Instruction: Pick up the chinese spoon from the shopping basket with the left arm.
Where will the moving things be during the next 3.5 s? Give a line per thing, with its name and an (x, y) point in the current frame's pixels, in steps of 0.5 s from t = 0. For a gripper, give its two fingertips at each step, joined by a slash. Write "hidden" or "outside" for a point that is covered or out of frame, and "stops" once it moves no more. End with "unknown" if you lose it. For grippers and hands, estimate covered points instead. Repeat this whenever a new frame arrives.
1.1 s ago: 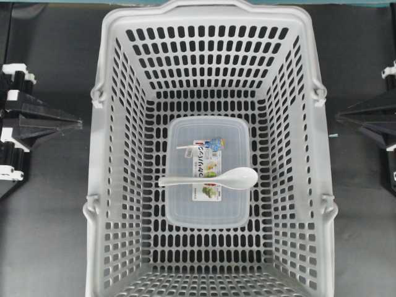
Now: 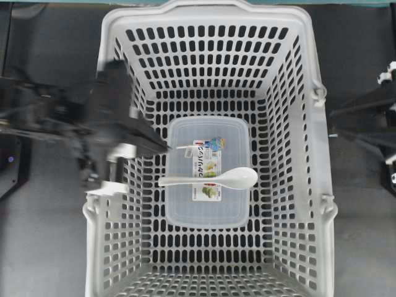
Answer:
white chinese spoon: (217, 179) (217, 179) (217, 179) (218, 177) (221, 173) (224, 168) (225, 166) (226, 166)
robot's left gripper: (166, 146)/(166, 151) (204, 145)/(201, 193) (206, 159)/(203, 200) (208, 171)/(206, 191) (211, 169)/(210, 179) (214, 153)/(214, 165) stops
robot's right gripper: (336, 134)/(335, 105) (337, 144)/(334, 96) stops

